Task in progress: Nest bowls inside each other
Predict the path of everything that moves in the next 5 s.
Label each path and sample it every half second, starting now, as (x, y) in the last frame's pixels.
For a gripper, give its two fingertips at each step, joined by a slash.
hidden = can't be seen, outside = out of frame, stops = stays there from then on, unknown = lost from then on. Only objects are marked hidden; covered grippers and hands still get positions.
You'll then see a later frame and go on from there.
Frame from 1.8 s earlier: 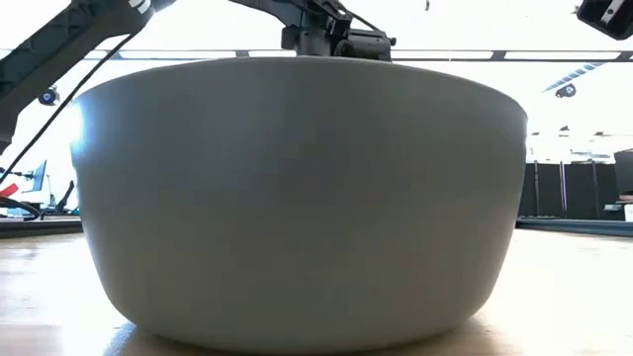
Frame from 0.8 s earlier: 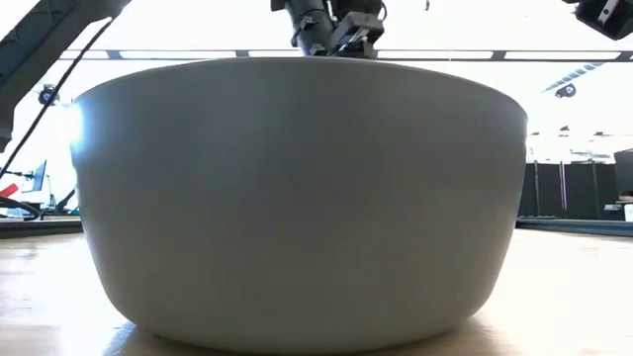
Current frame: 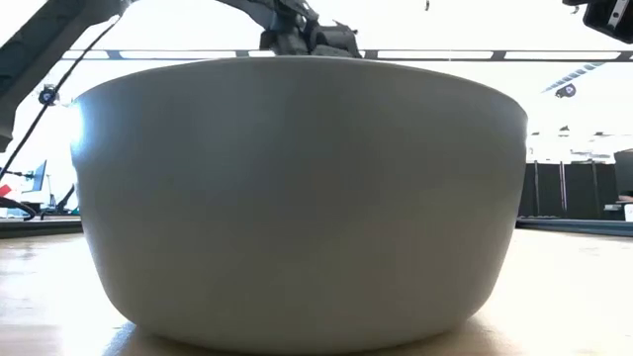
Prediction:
white bowl: hidden hidden hidden hidden hidden (158, 216) (158, 216) (158, 216) (214, 142) (283, 51) (330, 46)
robot's left gripper: (328, 117)/(328, 117) (220, 120)/(220, 120) (171, 136)/(183, 132) (178, 179)/(189, 178) (183, 189)/(183, 189) (185, 104)/(185, 104) (169, 153)/(176, 152) (138, 195)/(142, 198) (149, 171)/(149, 171) (250, 9)/(250, 9) outside
robot's right gripper: outside outside (532, 5)/(532, 8) outside/(524, 0) outside (513, 2)/(513, 4) (518, 2)/(518, 5) outside stops

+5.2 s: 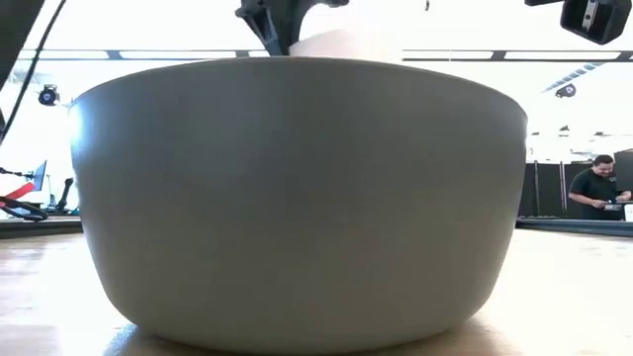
white bowl: (343, 67) (372, 77) hidden hidden hidden hidden hidden hidden hidden hidden hidden
robot's left gripper: (294, 31)/(294, 31) (312, 55)/(312, 55) (285, 97)/(285, 97) (312, 92)/(305, 93) (336, 32)/(324, 26) (366, 61)/(366, 60) (300, 117)/(299, 116) (296, 161)/(292, 162) (301, 179)/(298, 181) (330, 163)/(326, 167) (327, 189)/(324, 192)
robot's right gripper: outside (546, 5)/(545, 7) (553, 5)/(552, 8) stops

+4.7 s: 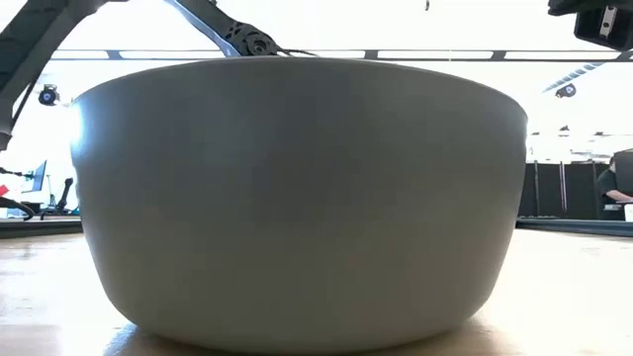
white bowl: hidden hidden hidden hidden (366, 57) (364, 97) hidden hidden hidden hidden hidden
robot's left gripper: (330, 173)/(326, 177) (318, 194)/(318, 195) (311, 112)/(311, 112) outside (350, 0)/(350, 0) (348, 62)/(348, 62) (346, 61)/(346, 61) (346, 64)/(341, 61) outside (351, 42)/(351, 42) (337, 14)/(337, 14)
robot's right gripper: (554, 6)/(554, 9) (552, 6)/(552, 9) (525, 19)/(526, 22) (494, 28)/(494, 30) (498, 18)/(499, 20) (511, 8)/(511, 11) stops

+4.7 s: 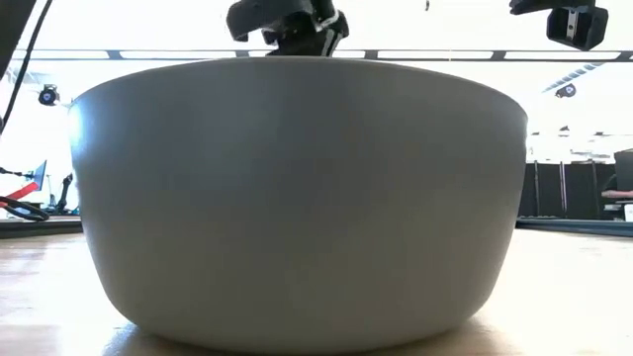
black bowl: hidden hidden hidden hidden hidden hidden hidden hidden (375, 71) hidden (338, 86)
robot's left gripper: (343, 63)/(343, 63) outside outside outside outside outside outside outside outside outside outside
robot's right gripper: (512, 8)/(512, 11) (521, 3)/(521, 6) outside outside outside outside outside (405, 84)/(405, 84) (394, 128)/(394, 128) (361, 136)/(361, 136) (362, 102)/(362, 102)

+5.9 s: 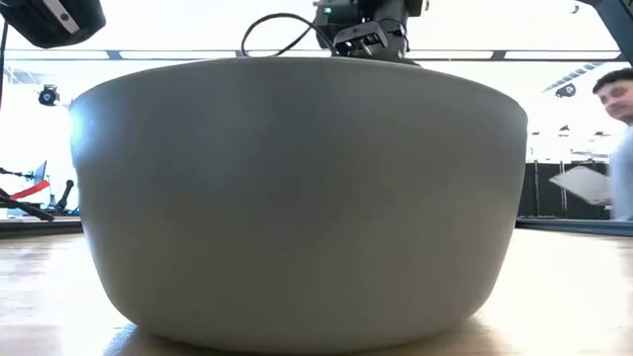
robot's right gripper: (377, 133)/(378, 134) (351, 101)/(359, 112) (354, 101)/(362, 112) (351, 102)/(359, 113) (344, 86)/(349, 95) (359, 114)/(359, 114) (360, 76)/(360, 76) outside outside outside (429, 68)/(480, 100)

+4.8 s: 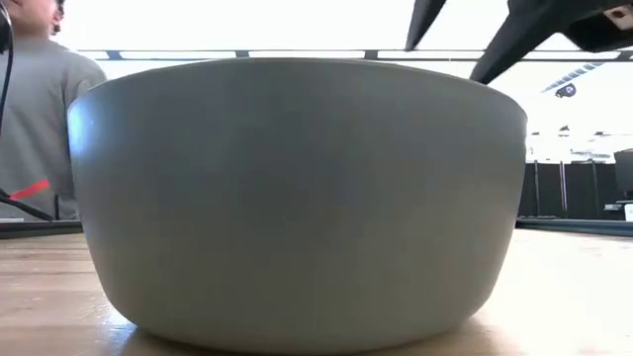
gray bowl: (299, 203) (299, 203) (299, 203) (308, 30) (333, 5) (336, 19) (341, 43) (342, 68) (344, 92) (346, 104) (346, 101)
robot's right gripper: (413, 44)/(464, 82) (429, 125)/(483, 154) (428, 199)/(472, 219) (395, 49)/(395, 49) (377, 17)/(377, 17) (369, 42)/(369, 42) (378, 81)/(378, 81) (388, 113)/(388, 113) (379, 126)/(380, 127) (352, 90)/(362, 98) (350, 94)/(357, 98)

